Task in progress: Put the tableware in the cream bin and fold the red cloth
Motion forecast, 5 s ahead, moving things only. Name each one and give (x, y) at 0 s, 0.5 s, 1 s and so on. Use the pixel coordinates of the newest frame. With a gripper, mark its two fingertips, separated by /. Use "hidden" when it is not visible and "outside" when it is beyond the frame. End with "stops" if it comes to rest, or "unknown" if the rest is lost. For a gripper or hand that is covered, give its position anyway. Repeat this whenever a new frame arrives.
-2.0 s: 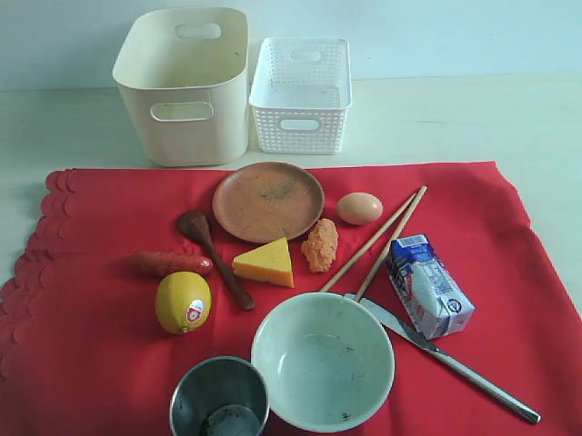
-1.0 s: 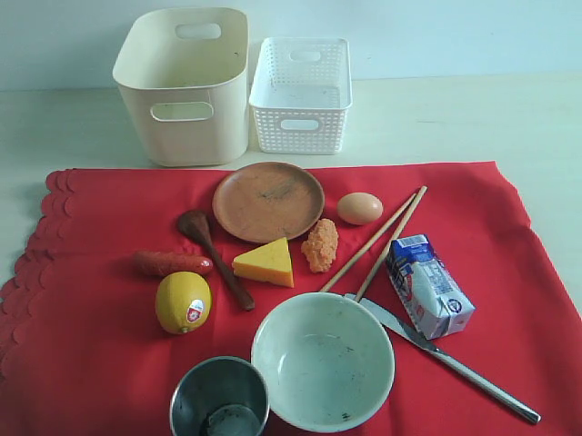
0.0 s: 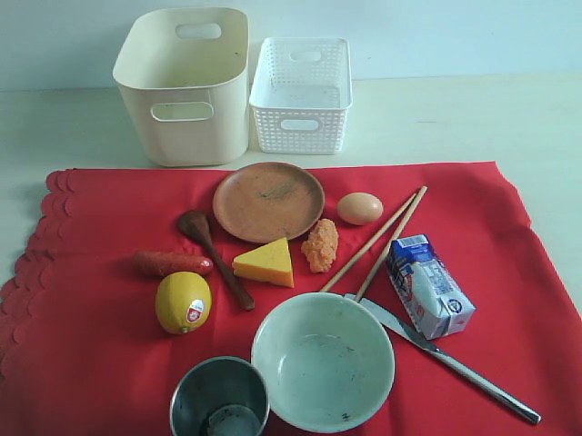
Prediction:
brown egg: (360, 208) (360, 208) (360, 208) (360, 208) (360, 208) (360, 208) (360, 208) (360, 208) (360, 208) (360, 196) (359, 182)
robot's right gripper: outside outside outside outside (552, 134)/(552, 134) (457, 141)/(458, 141) (354, 167)/(369, 154) (341, 191)/(358, 161) (349, 214)/(360, 182) (352, 224)/(361, 198) (349, 212)/(360, 186)

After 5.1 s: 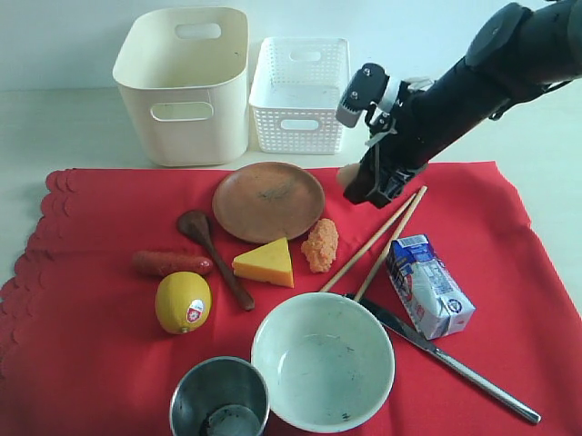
brown egg: (359, 179) (337, 134) (314, 89) (296, 58) (295, 85) (293, 112) (295, 122) (297, 129) (299, 134) (301, 134) (312, 132)
robot's right gripper: (348, 200)/(361, 174) (333, 135)/(357, 118) (309, 43)/(340, 41) (274, 63)/(302, 59) (279, 108)/(306, 104) (276, 112)/(304, 109) (285, 85)/(326, 80) (287, 89)/(331, 87) (296, 90)/(341, 91) (313, 98)/(362, 99) (350, 140)/(400, 136)

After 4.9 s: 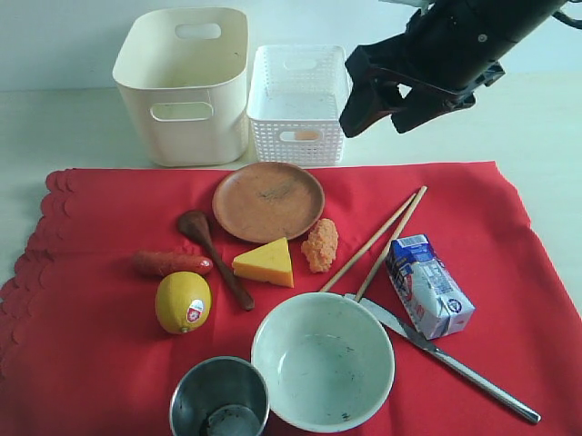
brown egg: (309, 134) (325, 126) (312, 126) (300, 120) (291, 110) (287, 100) (286, 96) (287, 90) stops
orange fried nugget: (320, 245) (320, 245) (320, 245) (320, 245) (320, 245) (320, 245) (320, 245) (324, 244) (335, 206) (328, 119) (295, 74)
robot's right gripper: (342, 127)/(392, 125) (368, 192)/(418, 184) (350, 185)/(397, 177) (306, 214)/(350, 198) (299, 232)/(342, 216) (304, 246)/(346, 231) (301, 254)/(343, 238) (304, 263)/(337, 252) (315, 219)/(350, 205) (304, 118)/(345, 107) (262, 38)/(303, 31)

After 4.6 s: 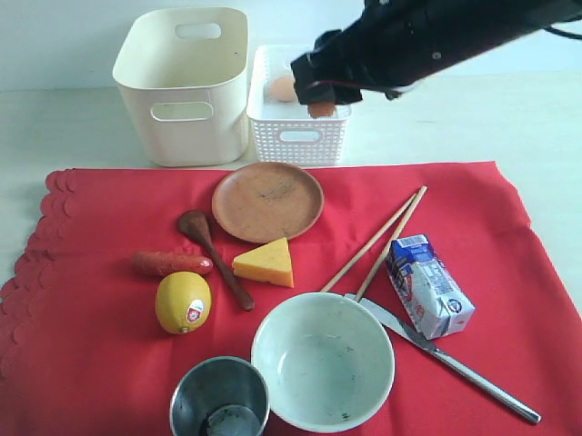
orange fried nugget: (321, 96) (288, 69) (270, 60) (289, 85) hidden hidden hidden hidden hidden hidden hidden
robot's right gripper: (296, 91)/(337, 81) (255, 37)/(296, 29) (249, 63)/(285, 52) (260, 85)/(293, 78) (292, 96)/(324, 98) (291, 96)/(329, 99) (310, 87)/(351, 80) (337, 69)/(380, 56) (374, 72)/(422, 55) (423, 119)/(476, 100) (437, 188)/(488, 168)

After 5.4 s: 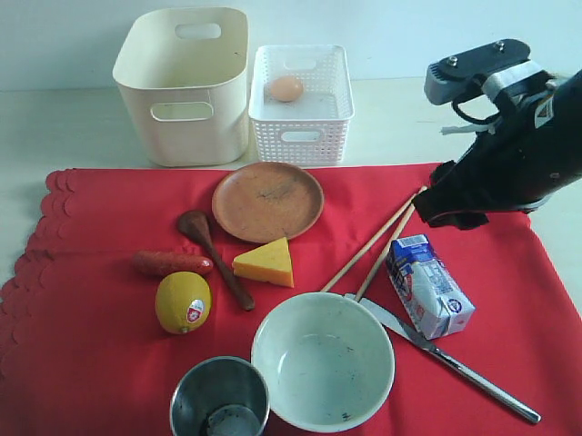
blue and white milk carton: (429, 286) (429, 286) (429, 286) (434, 284) (442, 244) (436, 153) (397, 55) (344, 44) (316, 58) (305, 76) (299, 94)
robot's right gripper: (425, 218)/(472, 198) (399, 274)/(453, 251) (392, 294)/(444, 274) (397, 297)/(437, 283) (402, 258)/(443, 242) (396, 178)/(442, 163) (358, 42)/(406, 33) (306, 46)/(346, 37) (288, 63)/(324, 55) (275, 68)/(309, 62) (277, 101)/(309, 96)

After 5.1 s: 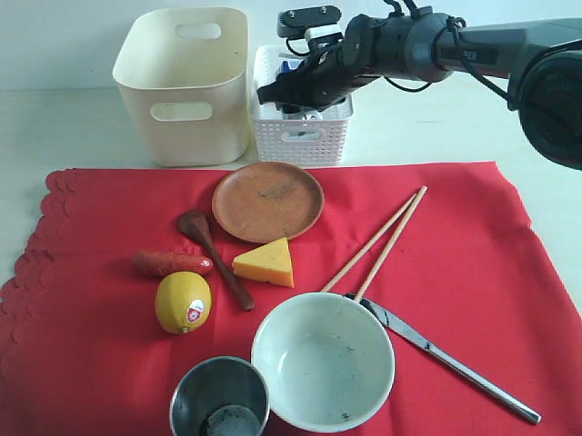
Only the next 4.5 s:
blue and white milk carton: (298, 96) (290, 110) (289, 113) (289, 114) (289, 114) (289, 114) hidden hidden hidden hidden
robot's right gripper: (277, 101)/(309, 96) (270, 82)/(316, 73) (288, 104)/(332, 93) (278, 130)/(322, 126) (237, 138)/(282, 131) (203, 189)/(245, 162) (225, 223)/(264, 191) (248, 255)/(284, 221) (245, 264)/(286, 225) (254, 273)/(291, 235)

